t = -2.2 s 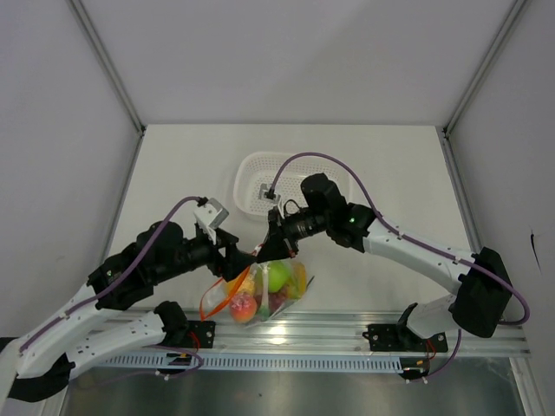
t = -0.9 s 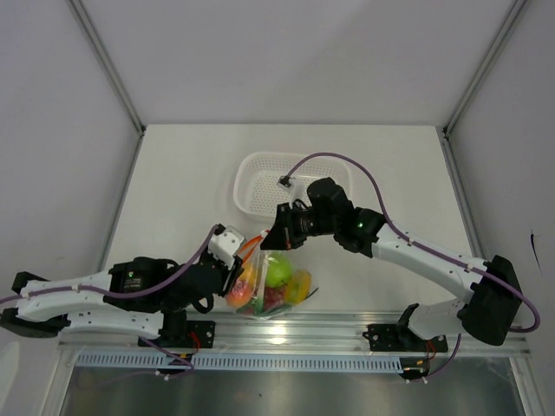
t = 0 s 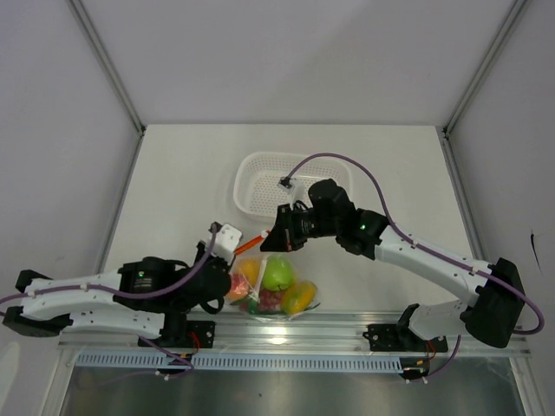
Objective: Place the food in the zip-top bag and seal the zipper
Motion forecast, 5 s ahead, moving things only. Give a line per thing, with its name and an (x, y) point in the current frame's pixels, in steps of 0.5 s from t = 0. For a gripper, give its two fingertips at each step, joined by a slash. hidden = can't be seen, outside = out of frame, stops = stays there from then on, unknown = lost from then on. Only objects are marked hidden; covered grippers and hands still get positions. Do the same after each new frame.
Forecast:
clear zip-top bag of food with orange zipper: (270, 282) (265, 284) (273, 282) (280, 280) (284, 281) (285, 283) (286, 285) (283, 288) (283, 292) stops
robot's left gripper: (228, 256)/(228, 256) (223, 247)/(242, 264) (225, 257)/(232, 263) (229, 255)/(242, 267) (238, 259)/(246, 267) (235, 261)/(235, 261) (243, 278)/(246, 283) (245, 242)/(262, 263) (271, 232)/(285, 250) (284, 241)/(293, 253) (287, 246)/(291, 253)
robot's right gripper: (261, 248)/(261, 248) (260, 256)/(260, 256) (272, 246)/(272, 246) (277, 245)/(277, 245) (279, 245)/(279, 245) (280, 246)/(280, 246) (281, 254)/(281, 254) (282, 256)/(282, 256) (284, 262)/(284, 262) stops

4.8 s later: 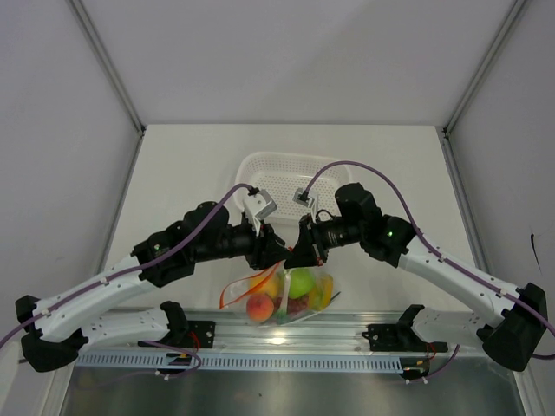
clear zip-top bag of food with orange zipper: (283, 293) (283, 294) (284, 294) (290, 290) (287, 288) (288, 291) (288, 293) (287, 293) (287, 286) (288, 268) (284, 260)
robot's left gripper: (285, 244)/(291, 252) (289, 252)/(289, 253) (288, 254)/(288, 254) (283, 263)/(283, 263) (269, 275)/(269, 275) (274, 276)/(274, 276) (274, 276)/(274, 276) (273, 276)/(273, 276) (268, 267)/(268, 267) (252, 271)/(252, 271) (239, 275)/(239, 275)
robot's right gripper: (284, 264)/(284, 264) (284, 265)/(284, 265) (286, 264)/(286, 264) (293, 252)/(293, 252) (294, 249)/(297, 242) (288, 264)/(287, 255) (278, 273)/(276, 270) (277, 277)/(277, 277) (280, 253)/(280, 253) (306, 234)/(306, 234) (312, 230)/(312, 230)

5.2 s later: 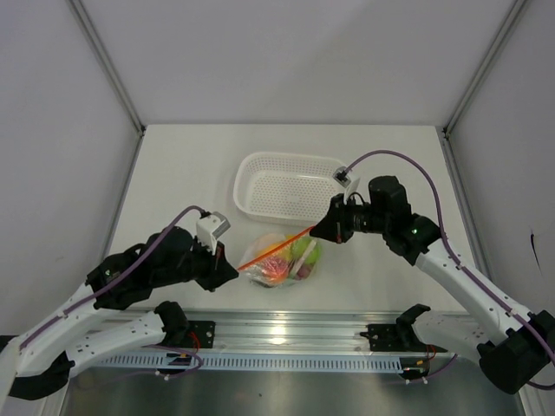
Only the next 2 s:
clear zip-top bag of food with orange zipper: (283, 258) (270, 265) (248, 255) (225, 238) (202, 222)
robot's left gripper: (236, 272)/(237, 273) (209, 252)/(232, 265) (202, 241)/(221, 260) (207, 240)/(224, 260) (210, 242)/(227, 262)
robot's right gripper: (311, 231)/(311, 231) (280, 246)/(280, 246) (228, 215)/(228, 215) (189, 196)/(189, 196) (176, 188)/(190, 185)

